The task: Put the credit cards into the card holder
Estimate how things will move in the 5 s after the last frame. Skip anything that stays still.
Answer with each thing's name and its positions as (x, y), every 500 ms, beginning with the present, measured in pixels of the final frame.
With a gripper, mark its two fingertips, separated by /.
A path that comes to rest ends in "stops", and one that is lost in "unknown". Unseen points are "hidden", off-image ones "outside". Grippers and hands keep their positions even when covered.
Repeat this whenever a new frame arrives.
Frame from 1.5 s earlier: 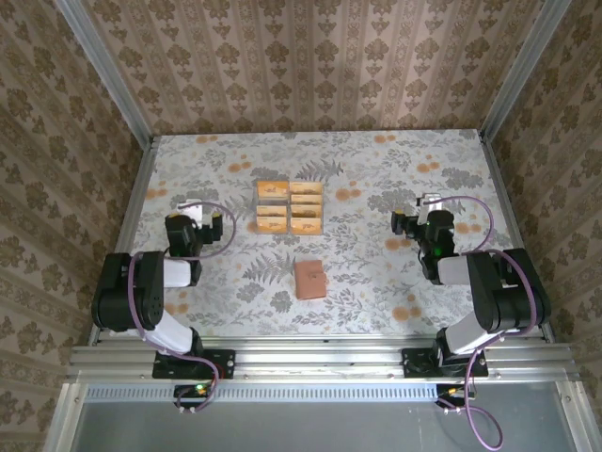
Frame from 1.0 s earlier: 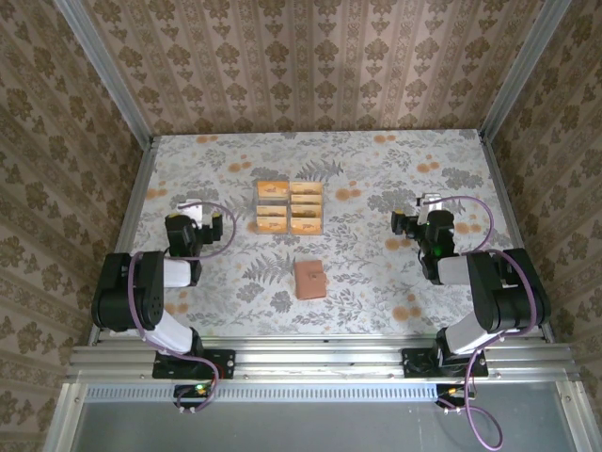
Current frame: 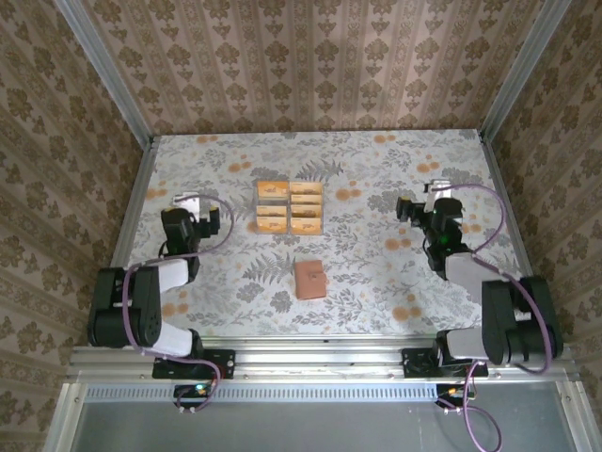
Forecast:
clear stand with orange cards: (290, 208) (290, 208) (290, 208) (290, 208) (334, 207) (380, 209) stops
pink card holder wallet: (310, 280) (310, 280) (310, 280) (310, 280) (310, 280) (310, 280) (310, 280) (310, 280) (311, 278) (313, 251) (315, 224)
robot's left gripper: (177, 209)/(210, 209) (174, 194)/(208, 185) (238, 214)/(264, 208) (256, 209)/(279, 204) (304, 201)/(328, 202) (338, 192)/(362, 194) (269, 191)/(297, 187) (248, 227)/(276, 222) (247, 228)/(275, 222) (251, 228)/(278, 222) (275, 220)/(296, 210)
robot's right gripper: (406, 197)/(439, 198) (423, 185)/(454, 201) (372, 219)/(401, 226) (363, 226)/(392, 232) (382, 219)/(411, 229) (380, 225)/(409, 235) (342, 258)/(361, 261) (323, 273)/(336, 276) (318, 276)/(326, 277) (319, 270)/(319, 270) (327, 216)/(327, 216)

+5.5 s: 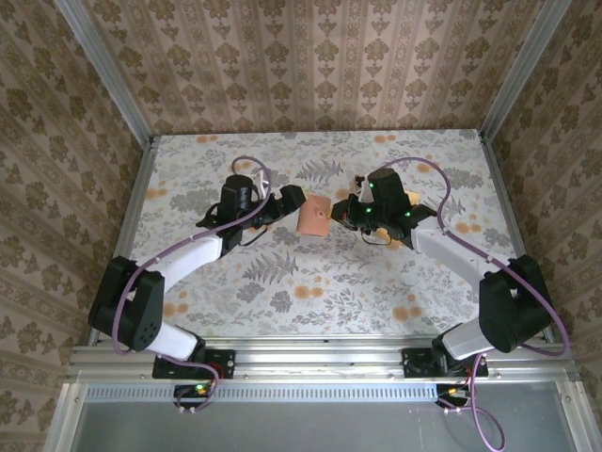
pink card holder wallet: (314, 216) (313, 217) (311, 217) (306, 218) stops
robot's left gripper: (288, 206)/(306, 195) (292, 205)/(309, 195) (303, 205)/(311, 200) (307, 201)/(308, 200) (296, 202)/(297, 201) stops
robot's right gripper: (330, 215)/(330, 215) (329, 215)/(329, 215) (329, 215)/(329, 215) (325, 213)/(336, 220) (340, 206)/(363, 214) (313, 215)/(337, 217) (303, 218)/(327, 219) (306, 218)/(317, 218) (323, 222)/(323, 222) (328, 220)/(340, 222) (322, 220)/(332, 222)

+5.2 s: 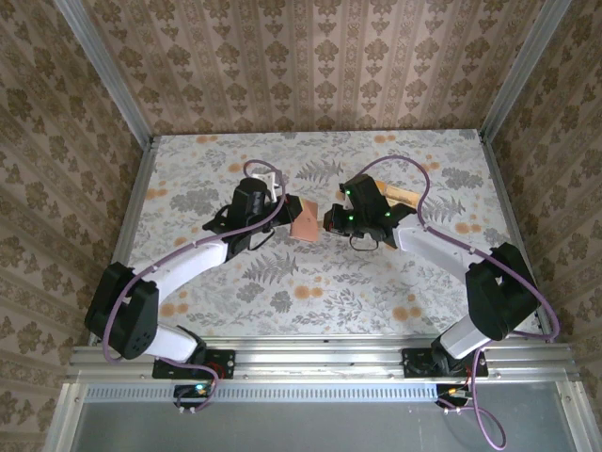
pink card holder wallet: (305, 220) (318, 224) (296, 240) (302, 249) (307, 251) (311, 249) (315, 250) stops
robot's left gripper: (300, 202)/(301, 202) (288, 211)/(304, 208) (276, 219)/(293, 213) (272, 230)/(291, 227) (276, 242)/(297, 245) (278, 245)/(299, 249) (282, 244)/(303, 249) (296, 244)/(304, 245) (299, 242)/(300, 242) (298, 242)/(298, 243) (292, 236)/(305, 237)
robot's right gripper: (326, 222)/(326, 222) (328, 213)/(328, 213) (315, 225)/(315, 225) (317, 234)/(317, 234) (331, 237)/(331, 237) (349, 243)/(349, 243) (357, 254)/(357, 254) (358, 252)/(358, 253) (359, 237)/(368, 241) (329, 245)/(332, 246) (330, 259)/(332, 259)

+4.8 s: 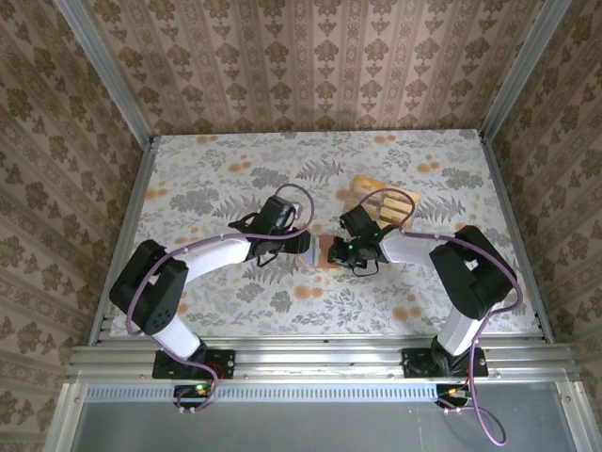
robot's left gripper: (292, 239)/(306, 240) (291, 235)/(303, 234) (297, 231)/(304, 231) (299, 231)/(304, 231) (300, 232)/(304, 232) (305, 230)/(305, 229) (297, 233)/(298, 233) (296, 235)/(296, 235) (279, 240)/(292, 239) (271, 250)/(285, 253) (270, 247)/(288, 252)
robot's right gripper: (330, 259)/(333, 260) (330, 259)/(333, 259) (331, 258)/(333, 259) (331, 258)/(333, 259) (331, 259)/(333, 259) (329, 258)/(332, 258) (334, 250)/(343, 253) (334, 237)/(342, 239) (324, 254)/(330, 256) stops

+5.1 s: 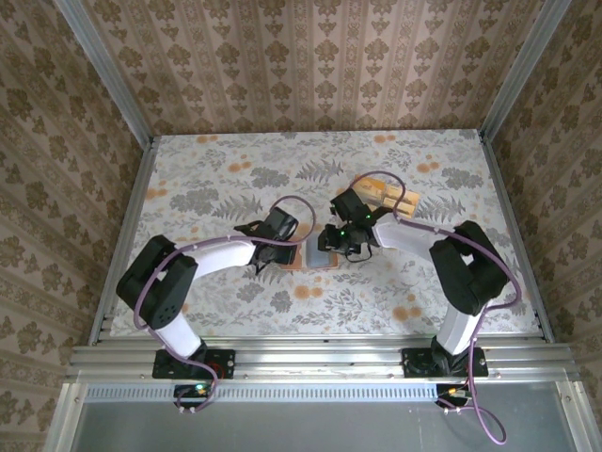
robot's left gripper: (270, 247)/(288, 251) (271, 242)/(291, 247) (267, 248)/(287, 253) (266, 252)/(283, 256) (269, 253)/(283, 256) (270, 252)/(283, 255) (271, 252)/(283, 255) (271, 252)/(284, 255) (267, 251)/(285, 256) (268, 244)/(288, 249) (285, 249)/(304, 258)
robot's right gripper: (322, 247)/(330, 248) (321, 230)/(329, 231) (319, 243)/(327, 244) (318, 247)/(327, 248) (318, 246)/(329, 247) (316, 245)/(330, 247) (317, 245)/(330, 246) (312, 243)/(325, 245) stops

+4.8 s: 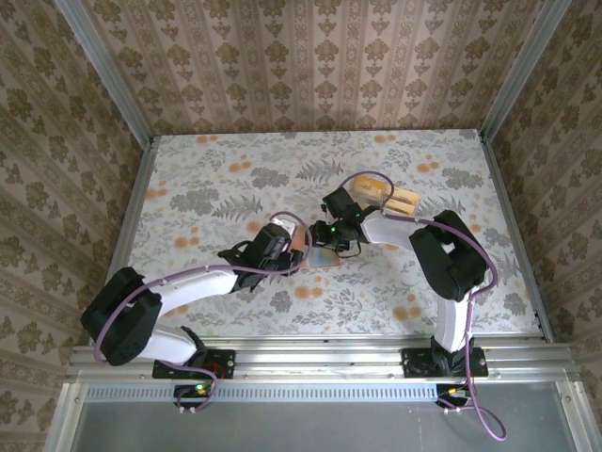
robot's left gripper: (277, 247)/(296, 254) (287, 251)/(305, 261) (291, 251)/(309, 261) (292, 253)/(309, 263) (292, 254)/(308, 263) (291, 255)/(307, 264) (289, 254)/(307, 263) (275, 243)/(298, 253) (237, 243)/(267, 245) (240, 248)/(270, 250) (256, 235)/(287, 239)
robot's right gripper: (309, 242)/(321, 245) (307, 242)/(320, 245) (307, 242)/(319, 245) (306, 242)/(319, 246) (311, 234)/(326, 239) (309, 234)/(323, 239) (304, 238)/(318, 243) (294, 238)/(308, 243) (276, 241)/(290, 245) (276, 240)/(291, 244) (317, 214)/(332, 217)

